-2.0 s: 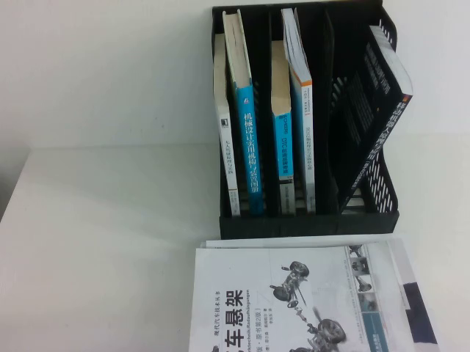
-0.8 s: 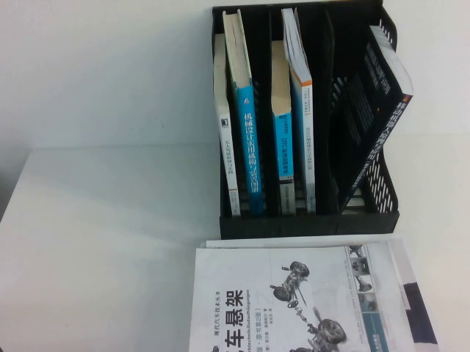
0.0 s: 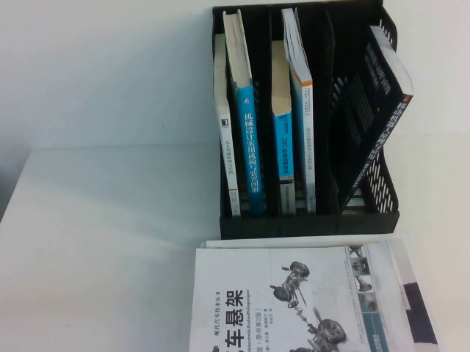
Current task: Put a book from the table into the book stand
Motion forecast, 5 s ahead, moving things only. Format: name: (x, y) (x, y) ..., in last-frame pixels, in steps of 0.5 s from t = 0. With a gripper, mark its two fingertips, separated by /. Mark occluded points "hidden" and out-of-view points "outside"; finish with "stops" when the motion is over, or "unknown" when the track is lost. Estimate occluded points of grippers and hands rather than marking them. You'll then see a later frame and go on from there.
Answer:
white book with car suspension cover: (301, 320) (301, 320) (301, 320) (301, 320) (301, 320) (301, 320) (301, 320) (293, 319) (272, 318) (256, 317) (252, 316)
robot's left gripper: outside outside outside outside outside (126, 301)/(126, 301) (139, 298)/(139, 298) (148, 304)/(148, 303) (136, 318)/(153, 295) (153, 321)/(164, 293) (191, 324)/(198, 305)
robot's right gripper: outside outside outside outside outside (468, 313)/(468, 313) (429, 317)/(429, 317) (427, 309)/(427, 309) (364, 309)/(364, 309) (357, 307)/(357, 307) (357, 308)/(357, 308)

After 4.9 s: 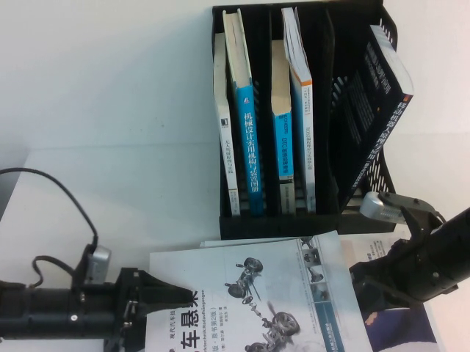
white book with car suspension cover: (256, 317) (239, 314) (193, 193) (224, 89) (313, 35) (322, 22) (330, 9) (335, 36) (343, 72) (357, 109) (373, 105)
blue and gray DTC book: (283, 126) (283, 126) (283, 126) (293, 130) (305, 133) (296, 130) (287, 126) stops
thin white book with orange stripe: (302, 109) (302, 109) (302, 109) (314, 109) (327, 110) (315, 109) (303, 109) stops
robot's left gripper: (184, 327)/(194, 300) (180, 309)/(183, 303) (137, 192)/(142, 189) (186, 7)/(199, 3) outside outside outside outside (337, 13)/(349, 12) (371, 60)/(382, 59) (365, 50)/(383, 48)
robot's right gripper: (357, 308)/(357, 308) (360, 292)/(360, 292) (391, 236)/(391, 236) (404, 252)/(404, 252) (439, 271)/(439, 271) (439, 251)/(439, 251) (441, 258)/(441, 258) (442, 259)/(442, 259) stops

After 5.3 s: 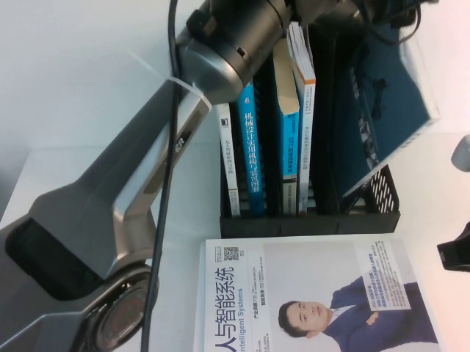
robot's left gripper: (375, 13)/(423, 4) outside outside outside outside outside (228, 134)/(228, 134) (209, 158)/(209, 158) (16, 195)/(16, 195) outside outside
robot's right gripper: (445, 259)/(445, 259) (421, 206)/(421, 206) (380, 119)/(380, 119) (428, 66)/(428, 66) outside outside outside stops

